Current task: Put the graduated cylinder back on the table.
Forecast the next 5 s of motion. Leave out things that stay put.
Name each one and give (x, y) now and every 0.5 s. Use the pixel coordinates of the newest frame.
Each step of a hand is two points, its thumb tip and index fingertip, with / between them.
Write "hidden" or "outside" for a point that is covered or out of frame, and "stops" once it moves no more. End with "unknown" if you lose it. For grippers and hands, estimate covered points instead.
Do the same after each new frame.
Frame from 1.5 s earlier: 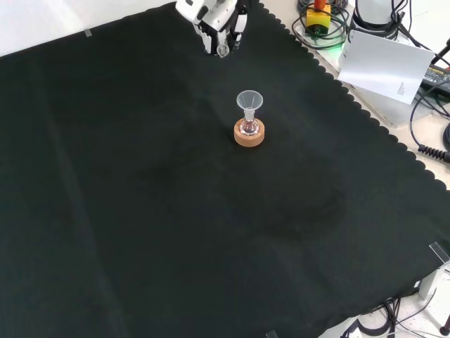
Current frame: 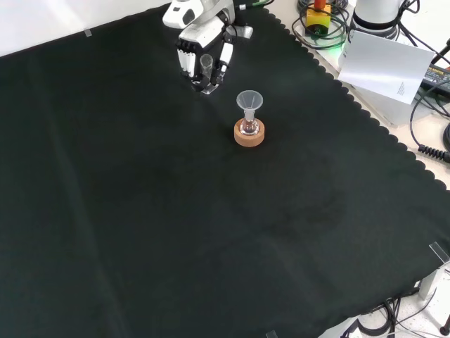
clear glass graduated cylinder: (207, 75) (198, 78) (187, 90) (178, 101) (173, 110) (172, 116) (171, 119) (170, 121) (167, 121) stops
white five-fingered robot hand: (214, 83)/(198, 84) (206, 86)/(190, 87) (194, 97)/(178, 99) (184, 109)/(169, 110) (179, 119)/(164, 118) (178, 125)/(163, 124) (178, 127)/(162, 127) (178, 123)/(156, 127) (176, 114)/(142, 117) (164, 84)/(123, 82) (164, 42)/(120, 35)

